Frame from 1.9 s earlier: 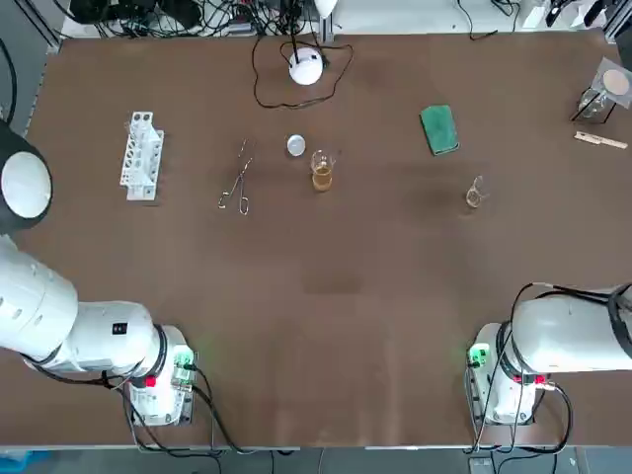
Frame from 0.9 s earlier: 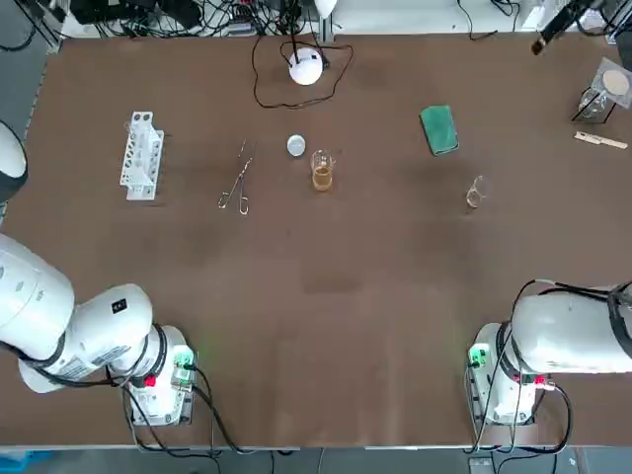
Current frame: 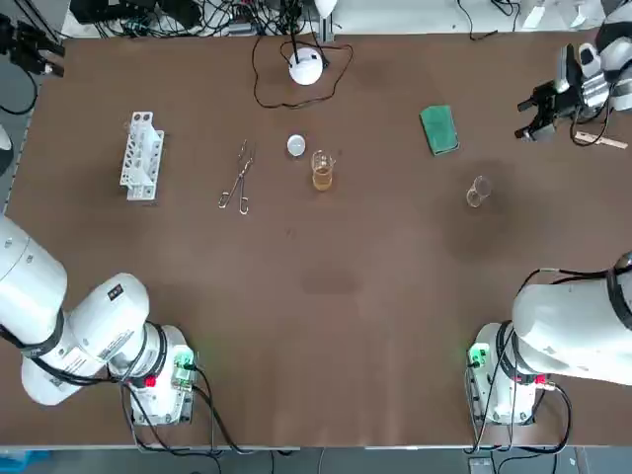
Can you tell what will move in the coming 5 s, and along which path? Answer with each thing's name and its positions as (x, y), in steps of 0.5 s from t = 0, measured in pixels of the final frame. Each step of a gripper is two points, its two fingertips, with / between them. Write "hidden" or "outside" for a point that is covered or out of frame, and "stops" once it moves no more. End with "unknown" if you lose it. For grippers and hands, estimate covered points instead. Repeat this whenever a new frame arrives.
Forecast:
left gripper: (64, 50)/(63, 73) (83, 80)/(79, 107) (104, 98)/(101, 127) (116, 107)/(114, 135) (127, 113)/(125, 140) (138, 119)/(135, 144) (138, 123)/(136, 145) (139, 127)/(137, 142) stops
right gripper: (518, 108)/(515, 134) (504, 143)/(506, 172) (500, 156)/(503, 188) (496, 166)/(500, 198) (492, 174)/(496, 206) (488, 183)/(492, 214) (485, 177)/(490, 209) (480, 177)/(484, 209) (476, 176)/(480, 208) (470, 175)/(474, 207) (465, 176)/(470, 207)

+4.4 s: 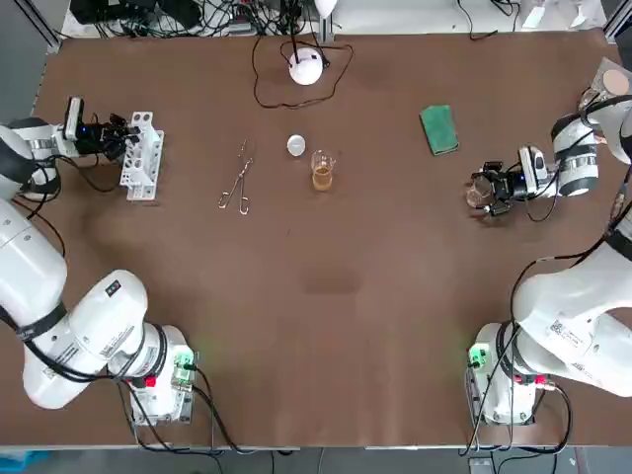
glass test tube: (133, 137) (134, 137) (134, 135) (134, 132) (134, 130) (134, 130) (134, 130) (134, 129) (133, 127) (132, 125) (130, 121)
small clear glass beaker: (478, 193) (478, 193) (478, 193) (478, 192) (476, 190) (476, 189) (475, 188) (467, 185) (451, 178) (430, 168) (405, 162)
left gripper: (139, 130)/(138, 139) (140, 130)/(139, 138) (139, 127)/(137, 136) (137, 123)/(136, 132) (137, 121)/(135, 130) (137, 121)/(135, 130) (137, 121)/(135, 130) (135, 119)/(134, 128) (134, 117)/(132, 126) (133, 115)/(131, 123) (129, 109)/(127, 117)
right gripper: (471, 175)/(475, 207) (466, 176)/(471, 207) (466, 176)/(470, 207) (465, 178)/(469, 205) (464, 180)/(468, 202) (466, 180)/(469, 200) (465, 179)/(468, 198) (457, 176)/(460, 196) (442, 170)/(445, 189) (421, 160)/(423, 179) (396, 155)/(396, 172)

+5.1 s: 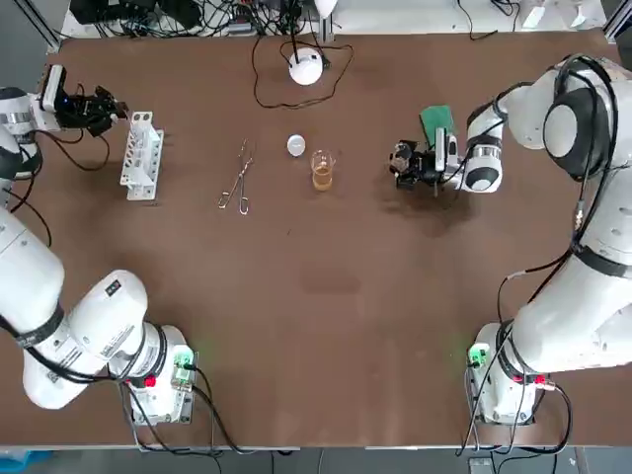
glass test tube: (129, 119) (127, 113) (153, 106) (192, 102) (234, 100) (264, 112) (281, 126) (288, 137) (290, 143) stops
small clear glass beaker: (399, 162) (379, 171) (374, 172) (372, 176) (371, 180) (371, 183) (371, 185) stops
left gripper: (128, 108)/(126, 116) (124, 98)/(122, 107) (152, 89)/(150, 98) (196, 85)/(193, 94) (243, 83)/(240, 92) (275, 98)/(271, 107) (295, 115)/(290, 122) (302, 129)/(297, 135) (305, 138)/(301, 144) (303, 138)/(300, 144) (306, 142)/(304, 148)
right gripper: (391, 155)/(391, 172) (371, 164)/(372, 181) (366, 166)/(367, 182) (364, 169)/(364, 187) (362, 174)/(363, 192) (362, 177)/(364, 194) (362, 180)/(364, 198) stops

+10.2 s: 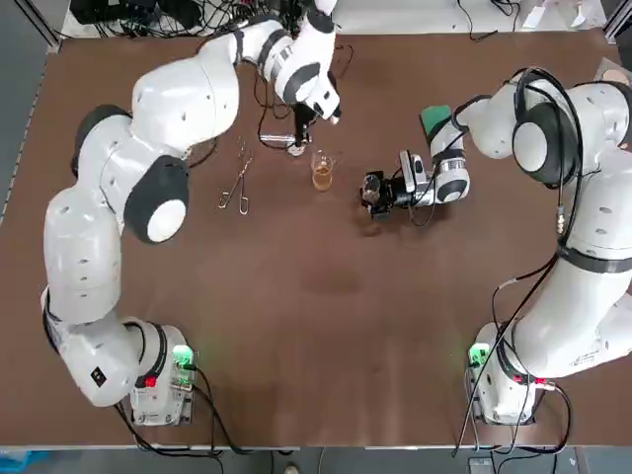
glass test tube: (285, 138) (252, 94) (200, 73) (158, 88) (138, 110) (130, 120) (129, 118) (129, 120) (129, 120) (131, 124) (133, 128)
small clear glass beaker: (371, 190) (368, 188) (360, 185) (349, 179) (338, 170) (327, 164) (319, 163) (315, 161) (313, 155) (312, 151) (312, 150)
left gripper: (300, 139)/(298, 145) (270, 90)/(267, 96) (217, 64)/(213, 71) (168, 74)/(164, 83) (141, 95)/(137, 105) (130, 106)/(126, 116) (130, 104)/(126, 114) (129, 107)/(126, 117) (129, 108)/(126, 118) (132, 113)/(129, 121) (135, 118)/(132, 127)
right gripper: (361, 185)/(363, 202) (358, 184)/(360, 201) (350, 184)/(353, 200) (339, 178)/(341, 193) (329, 168)/(331, 182) (319, 163)/(319, 175) (310, 165)/(309, 174) (308, 164)/(305, 171) (306, 155)/(303, 161) (305, 150)/(301, 157) (306, 148)/(301, 156)

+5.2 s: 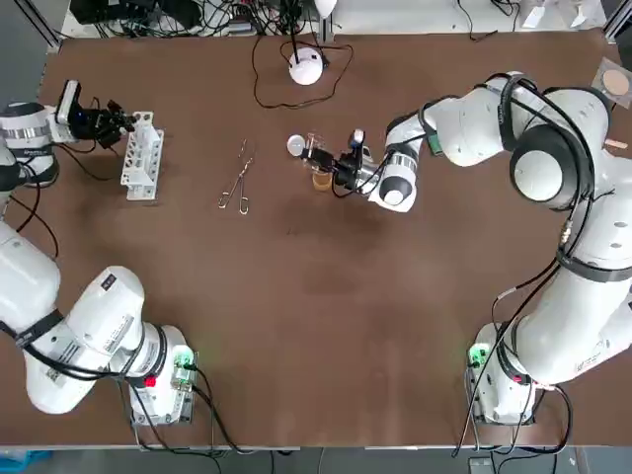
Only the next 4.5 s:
left gripper: (136, 119)/(133, 129) (138, 125)/(136, 134) (140, 129)/(138, 138) (141, 129)/(138, 140) (138, 122)/(134, 142) (123, 103)/(118, 136) (97, 78)/(90, 113) (98, 51)/(87, 81) (127, 39)/(114, 62) (156, 28)/(141, 46)

